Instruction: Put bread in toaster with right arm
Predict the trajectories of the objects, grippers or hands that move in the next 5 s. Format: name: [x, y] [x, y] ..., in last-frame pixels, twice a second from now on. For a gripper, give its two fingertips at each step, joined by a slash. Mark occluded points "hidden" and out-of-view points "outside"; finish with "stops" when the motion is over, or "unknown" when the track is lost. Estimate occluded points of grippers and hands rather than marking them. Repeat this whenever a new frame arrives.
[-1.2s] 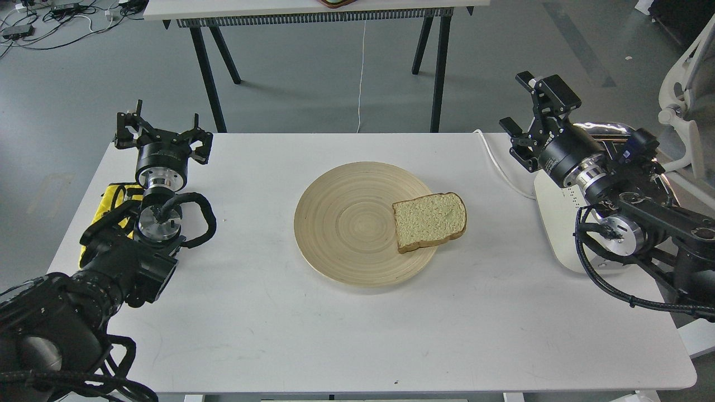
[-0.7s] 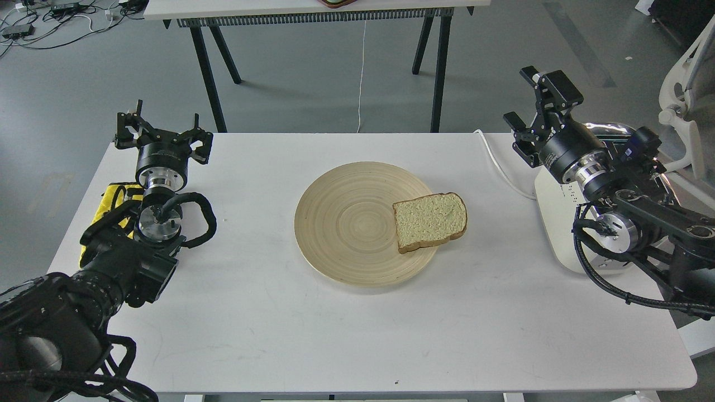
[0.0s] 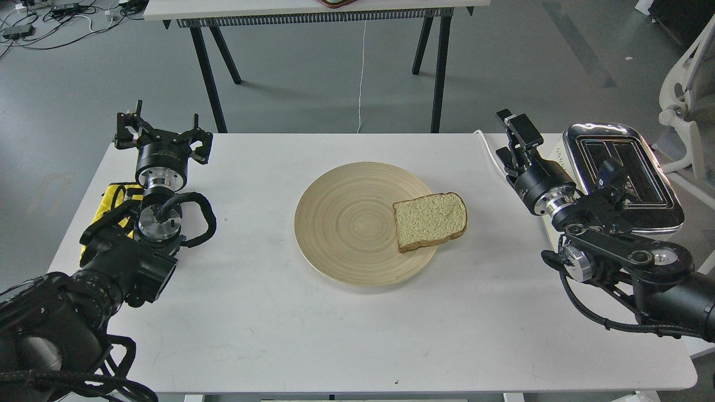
slice of bread: [429, 221] [429, 221] [429, 221] [429, 221] [429, 221] [429, 221] [429, 221] [429, 220] [434, 203] [468, 147] [580, 100]
robot's right gripper: [504, 113]/[504, 146] [488, 149]/[496, 179] [474, 182]/[487, 208] [448, 200]/[460, 221] [448, 203]/[458, 219] [450, 207]/[458, 222] [453, 209]/[458, 217] [453, 210]/[455, 214] [456, 199]/[459, 203] [487, 131]/[489, 135] [634, 65]/[635, 70]

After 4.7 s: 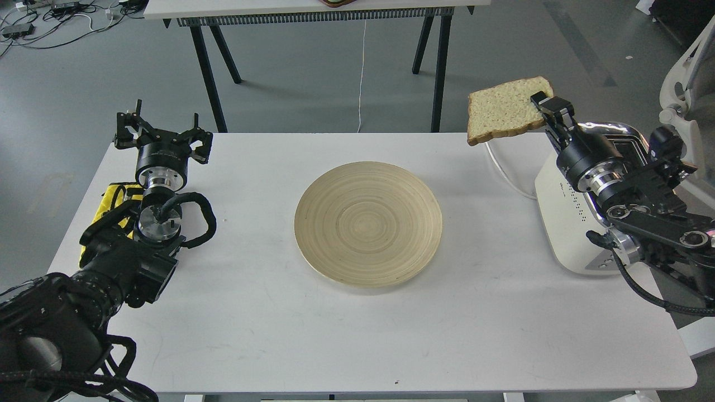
slice of bread: [508, 109] [651, 92] [668, 131] [663, 147] [649, 153] [626, 157] [611, 159] [610, 156] [607, 167] [609, 168] hidden
robot's right gripper: [546, 92]/[547, 97] [696, 75]/[698, 79] [708, 110]/[711, 114] [703, 131]/[707, 135] [683, 136]/[686, 139] [647, 142]/[651, 146] [606, 153]/[618, 163] [606, 147]/[620, 160] [615, 127]/[633, 147] [640, 72]/[642, 104] [571, 45]/[542, 90]

